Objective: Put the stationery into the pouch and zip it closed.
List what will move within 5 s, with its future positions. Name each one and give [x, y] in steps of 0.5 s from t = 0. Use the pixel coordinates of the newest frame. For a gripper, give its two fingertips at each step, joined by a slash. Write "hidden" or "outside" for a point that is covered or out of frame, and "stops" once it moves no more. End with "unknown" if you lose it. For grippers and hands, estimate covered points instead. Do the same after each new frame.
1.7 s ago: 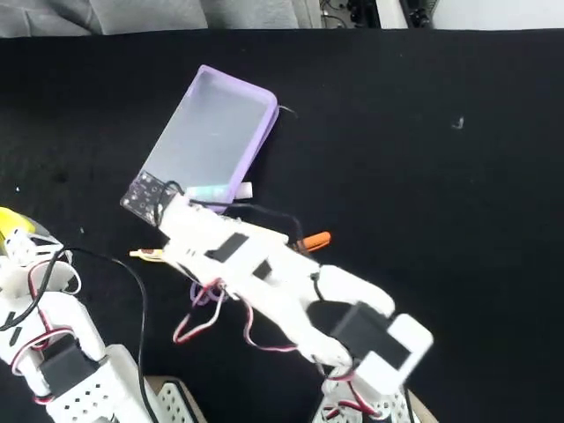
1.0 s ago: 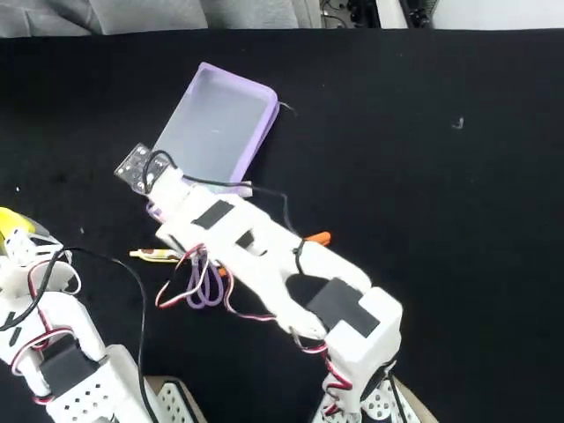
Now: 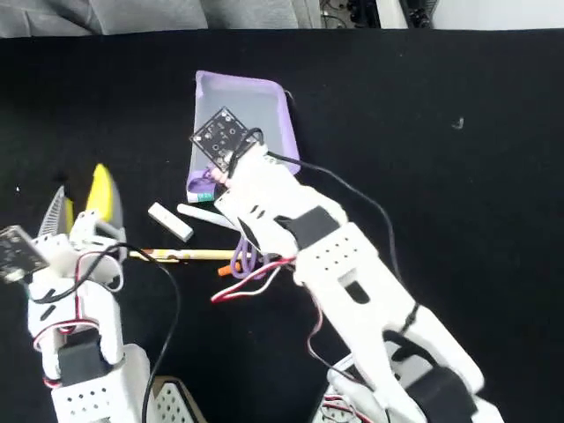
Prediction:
purple mesh zip pouch: [243, 137] [245, 141] [248, 145] [246, 147] [244, 149] [243, 151] [242, 152] [234, 157] [228, 159] [217, 157] [214, 156]
left gripper: [63, 185]/[100, 164] [112, 187]/[152, 177] [161, 189]/[204, 190] [163, 191]/[203, 194] [162, 196]/[203, 201] [163, 194]/[204, 205] [165, 189]/[200, 199] [166, 189]/[179, 193] [158, 188]/[165, 191] [150, 187]/[157, 189] [147, 187]/[154, 189]
right gripper: [217, 181]/[224, 174] [218, 188]/[225, 182] [219, 196]/[226, 189] [214, 207]/[221, 201] [212, 211]/[219, 205] [211, 212]/[219, 206] [211, 212]/[219, 206] [218, 210]/[225, 204] [245, 197]/[252, 191] [281, 182]/[287, 176] [299, 176]/[305, 170]

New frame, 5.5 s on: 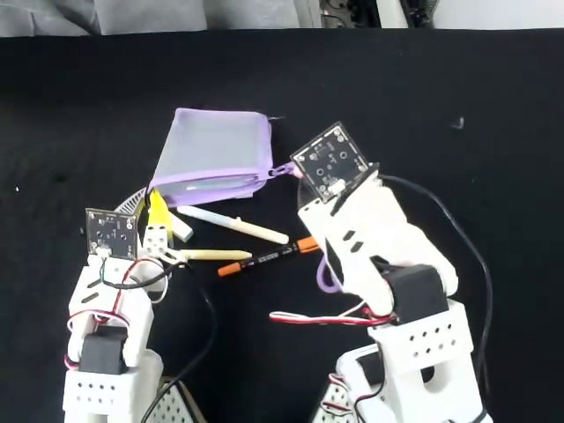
purple mesh zip pouch: [214, 156] [212, 160] [211, 161] [211, 162] [211, 163] [212, 162] [215, 161] [231, 173] [250, 185] [265, 198] [280, 212]
left gripper: [147, 187]/[154, 189] [145, 187]/[152, 189] [144, 188]/[152, 189] [144, 187]/[151, 190] [143, 187]/[150, 190] [145, 185]/[170, 189] [147, 180]/[181, 186] [157, 184]/[191, 192] [172, 189]/[207, 200] [183, 201]/[216, 216] [193, 215]/[223, 234]
right gripper: [299, 176]/[305, 170] [260, 194]/[287, 169] [235, 207]/[267, 162] [224, 206]/[249, 160] [216, 197]/[234, 163] [215, 194]/[225, 176] [216, 195]/[223, 184] [220, 212]/[226, 203] [227, 223]/[234, 214] [233, 236]/[238, 226] [239, 250]/[241, 239]

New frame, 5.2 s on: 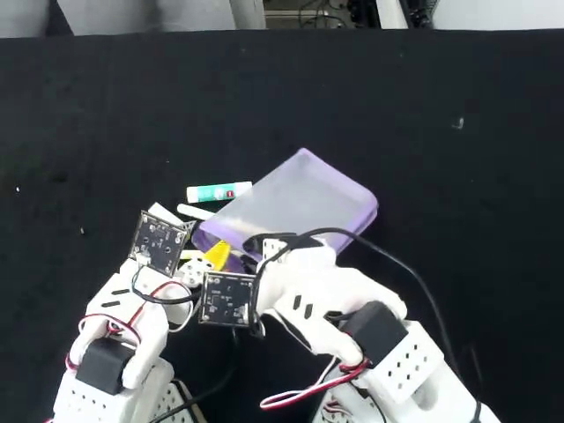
purple mesh zip pouch: [285, 218] [274, 228] [269, 225] [250, 211] [209, 202] [165, 194] [106, 186] [41, 180] [25, 189] [24, 188] [40, 180]
pastel highlighter: [233, 224] [233, 224] [233, 224] [233, 224] [233, 224] [233, 224] [233, 224] [233, 224] [233, 224] [233, 222] [239, 211]
left gripper: [197, 220]/[226, 241] [190, 214]/[224, 237] [199, 216]/[226, 233] [182, 213]/[188, 217] [141, 207]/[148, 209] [99, 199]/[107, 201] [48, 192]/[55, 193] [0, 205]/[0, 203] [0, 214]/[0, 211] [0, 214]/[0, 211] [7, 204]/[9, 202]
right gripper: [241, 256]/[242, 244] [236, 267]/[239, 257] [231, 278]/[233, 267] [232, 273]/[239, 256] [242, 251]/[260, 218] [251, 231]/[278, 185] [253, 218]/[282, 176] [238, 213]/[264, 175] [220, 231]/[238, 194] [220, 227]/[230, 204] [227, 211]/[231, 202]

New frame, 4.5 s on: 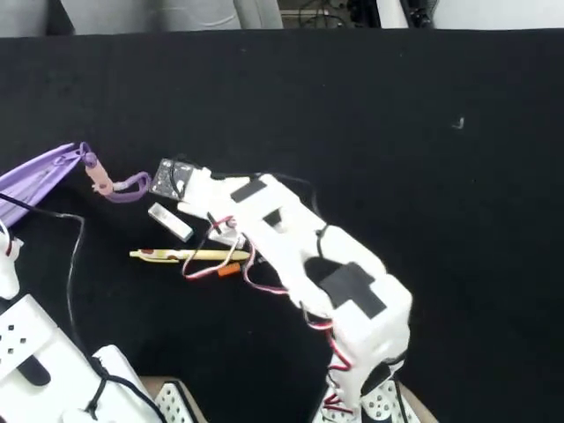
purple mesh zip pouch: [24, 188] [40, 180] [107, 155] [159, 158] [175, 164] [178, 165] [178, 167] [179, 164] [181, 158] [170, 159] [130, 159]
pastel highlighter: [233, 222] [239, 211] [266, 178] hidden [266, 37] [214, 84] [199, 128] [191, 129] [172, 132] [164, 161] [125, 165]
left gripper: [0, 214]/[0, 211] [7, 204]/[9, 202] [49, 171]/[57, 169] [98, 166]/[106, 164] [115, 169]/[123, 166] [118, 169]/[126, 167] [118, 169]/[126, 167] [119, 169]/[127, 167] [121, 170]/[129, 167] [110, 171]/[118, 168] [74, 177]/[82, 174]
right gripper: [220, 227]/[230, 204] [227, 211]/[231, 202] [253, 158]/[260, 149] [282, 92]/[293, 85] [256, 45]/[273, 38] [200, 83]/[218, 71] [183, 126]/[205, 114] [176, 128]/[197, 112] [158, 131]/[177, 111] [159, 122]/[187, 90] [179, 94]/[208, 63]

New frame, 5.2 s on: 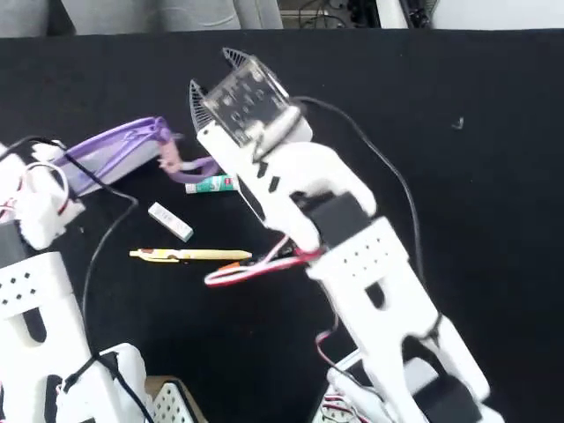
purple mesh zip pouch: [108, 159] [90, 160] [89, 160] [87, 157] [102, 154] [140, 152] [186, 157] [207, 161] stops
pastel highlighter: [104, 166] [86, 167] [86, 167] [86, 165] [100, 163] [136, 160] [181, 164] [202, 167] stops
green and white glue stick: [218, 184] [218, 184] hidden hidden [228, 152] [257, 91] [242, 45] [210, 48] [196, 75] [194, 89] [196, 95]
left gripper: [55, 181]/[63, 177] [41, 183]/[48, 180] [41, 183]/[48, 180] [41, 183]/[48, 180] [52, 178]/[60, 174] [82, 164]/[90, 161] [124, 158]/[131, 155] [144, 157]/[152, 155] stops
right gripper: [192, 79]/[223, 48] [199, 154]/[225, 122] [203, 201]/[219, 166] [206, 190]/[214, 168] [218, 159]/[223, 144] [242, 96]/[251, 80] [224, 48]/[242, 31] [190, 47]/[214, 29] [176, 73]/[200, 56] [175, 87]/[199, 72] [178, 93]/[202, 79]

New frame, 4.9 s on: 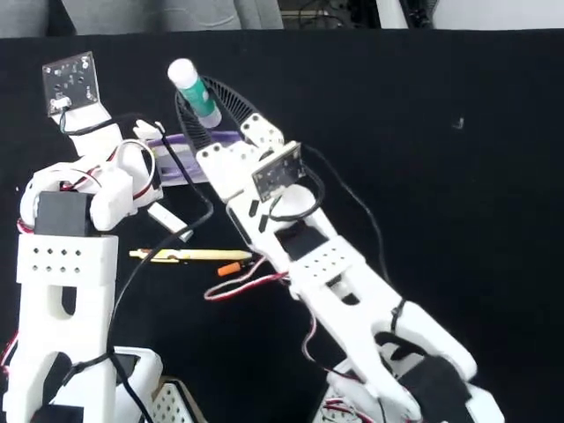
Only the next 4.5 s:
purple mesh zip pouch: [205, 159] [201, 161] [205, 158] [204, 153] [192, 150] [138, 157] [84, 164] [41, 169] [41, 169] [57, 160]
green and white glue stick: [195, 93] [201, 103] [180, 131] [188, 130] [183, 131] [127, 144] [71, 157] [26, 167] [26, 167] [37, 159]
yellow ballpoint pen: [190, 255] [190, 255] [190, 255] [190, 255] [190, 255] [190, 255] [190, 255] [190, 255] [192, 253] [199, 225]
left gripper: [143, 157]/[151, 155] [139, 158]/[147, 156] [139, 158]/[147, 156] [139, 157]/[147, 155] [130, 158]/[137, 156] [84, 168]/[88, 166] [37, 179]/[39, 175] [0, 187]/[0, 182] [0, 187]/[0, 182] [9, 175]/[12, 171]
right gripper: [177, 91]/[201, 77] [183, 101]/[208, 86] [160, 132]/[187, 113] [159, 118]/[192, 93] [160, 115]/[196, 84] [168, 153]/[198, 121] [177, 190]/[200, 158] [183, 232]/[198, 200] [182, 256]/[189, 234] [189, 229]/[193, 218]

